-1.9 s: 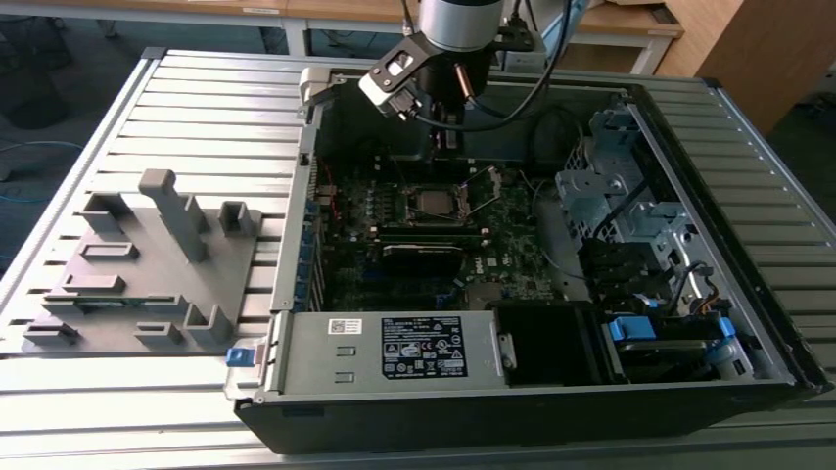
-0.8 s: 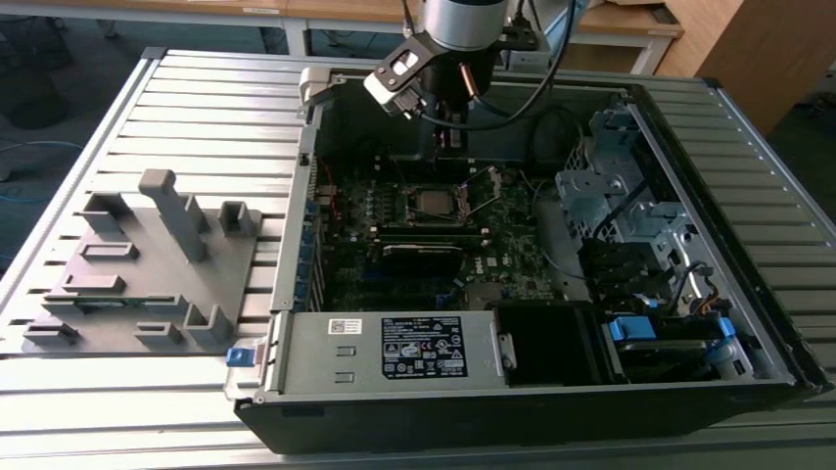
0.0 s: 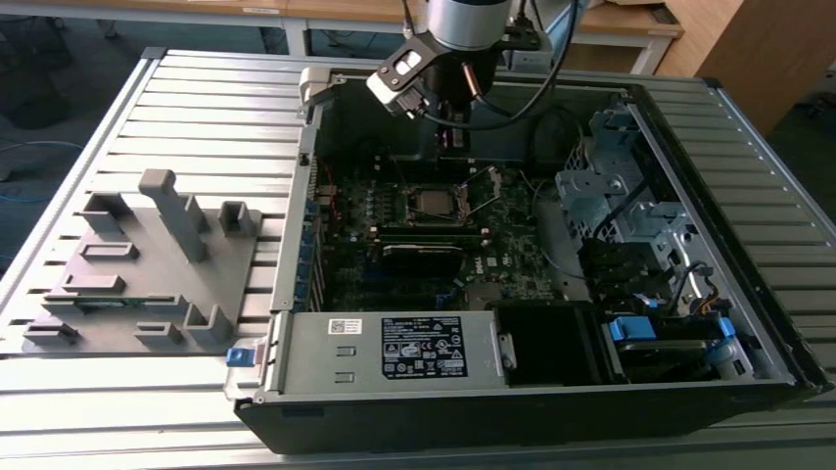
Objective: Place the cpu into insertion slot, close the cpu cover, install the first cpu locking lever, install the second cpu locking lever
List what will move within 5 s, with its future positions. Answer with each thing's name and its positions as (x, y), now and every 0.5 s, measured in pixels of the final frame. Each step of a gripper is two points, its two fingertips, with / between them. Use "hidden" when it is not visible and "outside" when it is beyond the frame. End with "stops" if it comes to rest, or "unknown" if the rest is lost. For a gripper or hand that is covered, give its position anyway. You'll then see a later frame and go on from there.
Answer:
gripper: (447, 168)/(447, 167) (449, 167)/(449, 167) (449, 167)/(449, 167) (449, 167)/(449, 167) (452, 166)/(452, 166) (458, 165)/(458, 165) (465, 163)/(465, 163) (472, 162)/(472, 162) (478, 161)/(478, 161) (485, 160)/(485, 160) (491, 159)/(491, 159)

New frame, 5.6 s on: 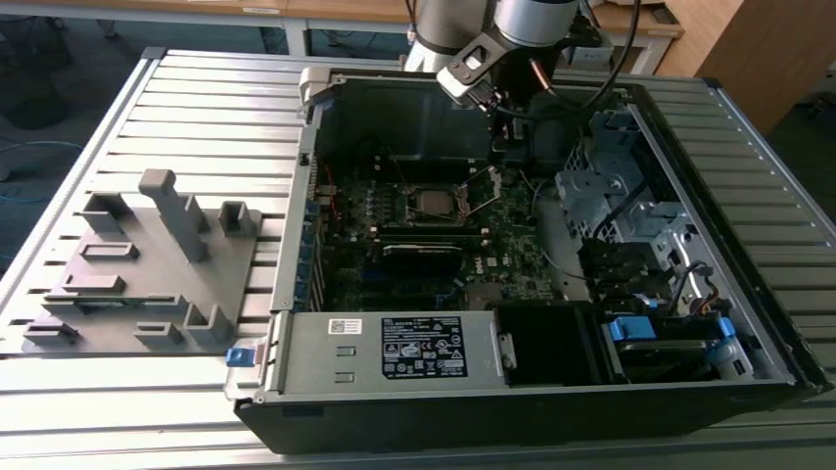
gripper: (496, 158)/(496, 158) (498, 158)/(498, 158) (503, 160)/(503, 160) (508, 161)/(508, 161) (510, 163)/(510, 163) (511, 167)/(511, 166) (512, 167)/(512, 166) (512, 168)/(512, 168) (512, 172)/(512, 172) stops

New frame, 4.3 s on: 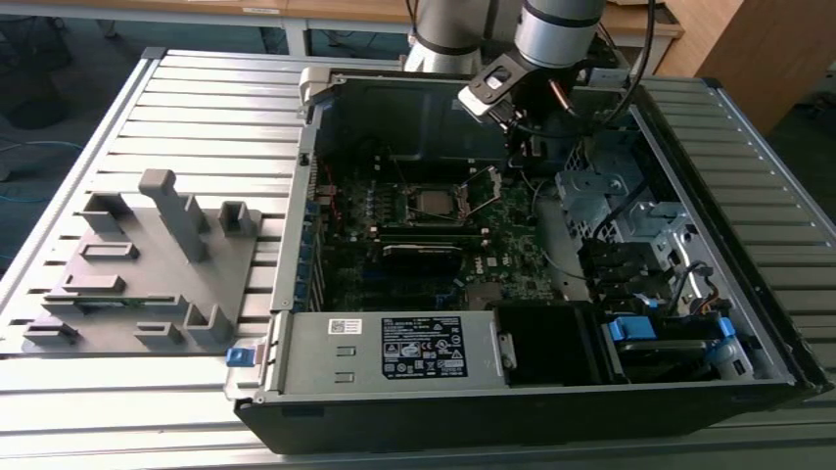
metal CPU socket cover: (481, 191) (481, 191) (480, 190) (480, 189) (479, 189) (477, 188) (472, 186) (468, 185) (460, 185) (446, 192) (435, 204)
gripper: (512, 173)/(512, 173) (512, 176)/(512, 176) (512, 176)/(512, 176) (511, 176)/(511, 176) (507, 177)/(507, 177) (502, 178)/(502, 178) (496, 179)/(496, 179) (484, 181)/(484, 181) (473, 182)/(473, 182) (464, 184)/(464, 183) (462, 184)/(462, 184)

